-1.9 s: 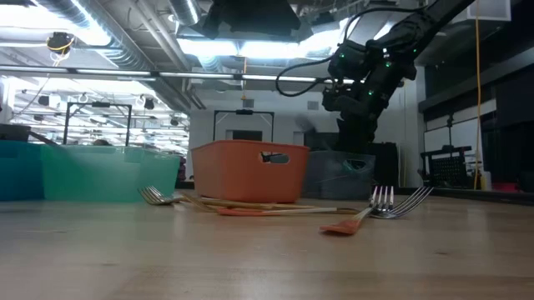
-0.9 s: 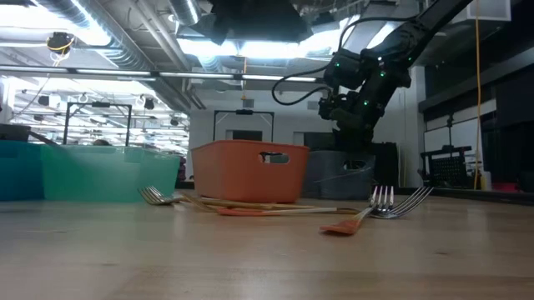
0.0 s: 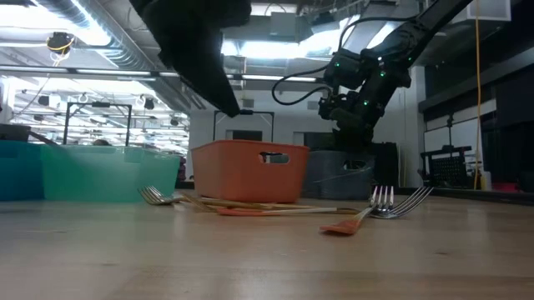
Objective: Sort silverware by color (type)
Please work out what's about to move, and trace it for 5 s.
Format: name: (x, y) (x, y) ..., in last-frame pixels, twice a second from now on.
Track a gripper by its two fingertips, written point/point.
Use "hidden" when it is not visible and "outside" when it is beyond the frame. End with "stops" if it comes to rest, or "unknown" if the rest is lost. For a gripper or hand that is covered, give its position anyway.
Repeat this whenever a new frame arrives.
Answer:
gold fork: (209, 201) (209, 201) (209, 201) (209, 201) (209, 201) (209, 201) (205, 202) (191, 205) (183, 178) (182, 129) (165, 107)
gold fork: (265, 207) (265, 207) (265, 207) (265, 207) (265, 207) (265, 207) (258, 207) (246, 206) (240, 206) stops
orange-handled fork: (325, 209) (325, 209) (325, 209) (325, 209) (325, 209) (325, 209) (317, 210) (299, 211) (289, 211) stops
orange-handled fork: (361, 214) (361, 214) (361, 214) (361, 214) (361, 214) (361, 214) (360, 214) (355, 214) (350, 214) stops
robot's left gripper: (234, 113)/(235, 112) (225, 120)/(234, 114) (177, 138)/(191, 133) (178, 161)/(192, 157) (177, 180)/(192, 175) (176, 193)/(190, 189) (174, 205)/(188, 201) (178, 204)/(179, 203) (179, 199)/(181, 199) (193, 152)/(195, 151) (201, 85)/(202, 84)

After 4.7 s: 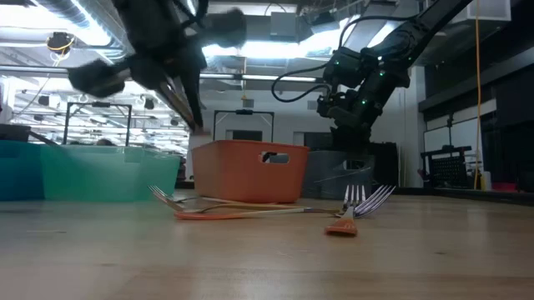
gold fork: (182, 110) (155, 105) (127, 101) (106, 114) (95, 138) hidden hidden hidden hidden hidden hidden
robot's left gripper: (197, 126)/(199, 125) (195, 79)/(196, 78) (142, 106)/(143, 105) (137, 123)/(138, 123) (129, 151)/(129, 151) (126, 167)/(127, 167) (125, 173)/(126, 174) (127, 173)/(131, 175) (126, 173)/(131, 175) (130, 163)/(134, 165) (134, 143)/(140, 144)

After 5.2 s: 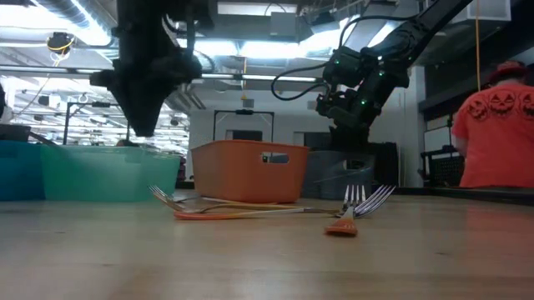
robot's left gripper: (142, 134)/(147, 134) (148, 119)/(154, 118) (161, 105)/(168, 102) (166, 99)/(172, 96) (168, 92)/(174, 88) stops
robot's right gripper: (326, 163)/(327, 164) (324, 143)/(325, 144) (317, 106)/(317, 108) (313, 67)/(311, 71) (290, 75)/(287, 79) (265, 149)/(263, 151) (259, 178)/(258, 178) (259, 177)/(257, 177) (260, 177)/(257, 177) (252, 194)/(250, 192) (253, 195)/(251, 193)

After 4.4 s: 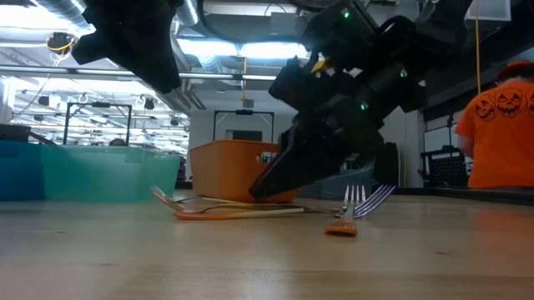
gold fork: (240, 206) (240, 206) (240, 206) (240, 206) (240, 206) (240, 206) (240, 202) (233, 177) (207, 118) (181, 60) (174, 36)
robot's left gripper: (171, 89)/(177, 85) (171, 89)/(177, 85) (152, 84)/(157, 79) (151, 82)/(156, 77) (153, 80)/(159, 75) (154, 80)/(159, 75) (154, 75)/(159, 70) (147, 57)/(152, 48) outside outside outside
robot's right gripper: (253, 190)/(251, 189) (252, 194)/(250, 192) (253, 195)/(251, 190) (255, 202)/(253, 196) (254, 212)/(253, 206) (253, 209)/(253, 209) (252, 209)/(252, 208) (242, 184)/(242, 184) (183, 94)/(183, 94) (174, 51)/(174, 51) (174, 33)/(174, 33)

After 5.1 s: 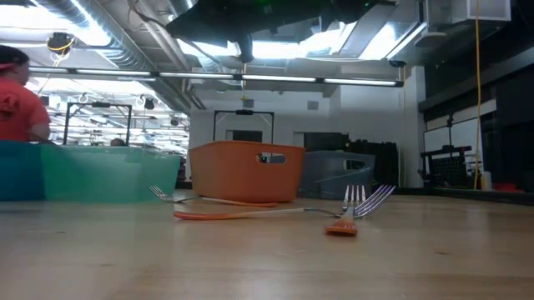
gold fork: (174, 32) (181, 35) (185, 38) (187, 37) (188, 36) (188, 35) (187, 35) (179, 34) (160, 30) (131, 48) (102, 66)
robot's left gripper: outside outside (147, 3)/outside (158, 3)/outside (163, 19)/(169, 14) (165, 19)/(171, 14) (166, 18)/(172, 12) (168, 16)/(171, 14) (168, 17)/(169, 16) (158, 36)/(159, 36) (118, 62)/(120, 62)
robot's right gripper: (173, 29)/(173, 30) (184, 32)/(184, 33) (189, 36)/(189, 36) (182, 27)/(182, 27) (178, 23)/(178, 23) (176, 22)/(176, 22) (174, 19)/(174, 19) (174, 20)/(174, 20) (175, 21)/(176, 21) (174, 27)/(177, 35) (235, 77)/(236, 82)

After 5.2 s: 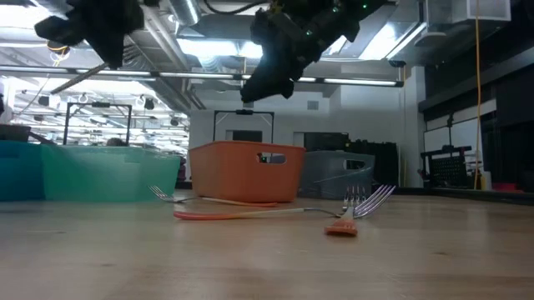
gold fork: (97, 69) (107, 92) (98, 130) (97, 139) (96, 148) hidden hidden hidden hidden hidden hidden
robot's left gripper: (117, 67)/(118, 66) (130, 95)/(131, 94) (131, 132)/(132, 132) (128, 148)/(129, 147) (127, 153)/(129, 153) (136, 157)/(137, 156) (136, 158)/(136, 158) (136, 158)/(136, 158) (134, 139)/(134, 139) (134, 110)/(134, 109) (142, 97)/(142, 97)
robot's right gripper: (243, 91)/(244, 96) (242, 93)/(244, 98) (243, 94)/(244, 98) (243, 94)/(244, 98) (243, 94)/(245, 99) (244, 95)/(245, 100) (244, 95)/(245, 100) (248, 99)/(249, 103) (251, 86)/(249, 92) (252, 84)/(251, 88) (309, 118)/(302, 119)

